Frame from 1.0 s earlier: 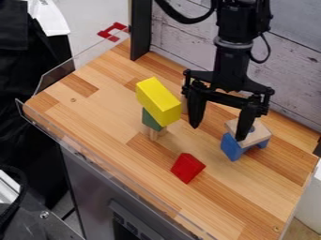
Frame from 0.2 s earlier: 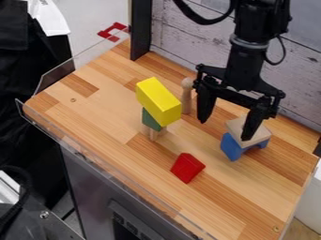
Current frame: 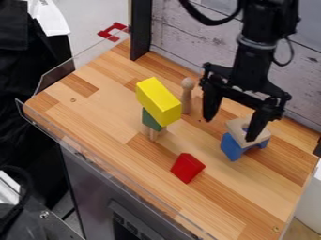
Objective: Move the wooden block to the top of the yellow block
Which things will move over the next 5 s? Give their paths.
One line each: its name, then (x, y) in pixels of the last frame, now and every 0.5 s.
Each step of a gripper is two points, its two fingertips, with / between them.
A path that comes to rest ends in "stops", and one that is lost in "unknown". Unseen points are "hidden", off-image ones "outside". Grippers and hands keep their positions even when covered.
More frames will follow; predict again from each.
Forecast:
square wooden block with hole: (248, 132) (248, 132) (248, 132) (248, 130) (245, 122) (230, 97) (202, 74) (157, 80) (160, 79) (159, 83) (157, 86)
black robot gripper: (208, 121)/(249, 141) (217, 123)/(254, 147) (221, 119)/(256, 144) (223, 127)/(258, 151) (219, 123)/(254, 144) (204, 102)/(243, 119) (175, 84)/(218, 97) (130, 93)/(174, 103) (135, 91)/(177, 99) (134, 95)/(176, 103) (133, 99)/(174, 106)

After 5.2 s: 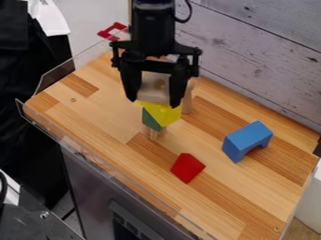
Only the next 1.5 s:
black robot gripper: (132, 101)/(174, 107) (132, 100)/(177, 107) (137, 91)/(186, 100) (142, 81)/(194, 94)

